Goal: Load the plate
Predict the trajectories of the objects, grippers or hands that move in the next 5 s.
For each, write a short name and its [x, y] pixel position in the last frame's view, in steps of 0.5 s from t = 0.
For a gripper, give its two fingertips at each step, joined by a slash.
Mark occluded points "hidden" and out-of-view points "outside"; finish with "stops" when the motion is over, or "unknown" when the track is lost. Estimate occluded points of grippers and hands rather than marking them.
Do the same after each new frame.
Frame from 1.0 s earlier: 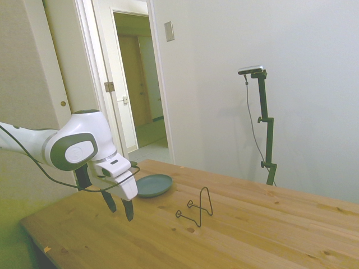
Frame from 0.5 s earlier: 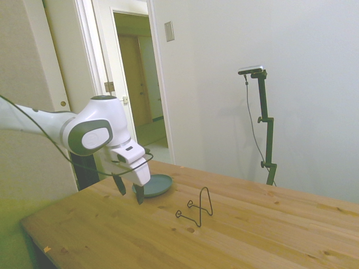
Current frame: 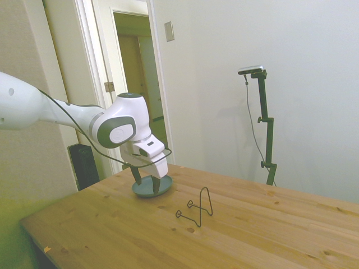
teal plate: [152, 186] [152, 186] [152, 186] [152, 186] [152, 186] [152, 186] [151, 186] [151, 186] [152, 184] [156, 179] [160, 174]
gripper: [156, 192]/[141, 183] [166, 179]/[150, 170] [180, 175]/[164, 166] [180, 182]/[165, 174] [174, 190]/[160, 182] [168, 189]/[154, 181] [168, 189]/[156, 182] [168, 189]/[162, 185] [167, 188]/[166, 188] [156, 176]/[156, 176] [159, 168]/[159, 168]

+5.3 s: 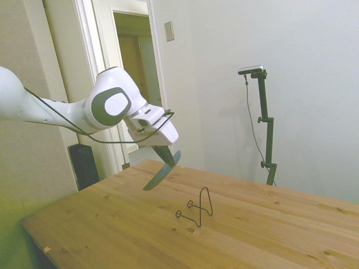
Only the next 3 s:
teal plate: [162, 171] [182, 176] [193, 177] [197, 182] [197, 190] [196, 193] [195, 193]
gripper: [171, 164]/[171, 164] [189, 166]/[189, 166] [196, 164]/[196, 164] [204, 171]/[204, 171] [201, 179]/[201, 179] [199, 181]/[199, 181] [198, 180]/[198, 180]

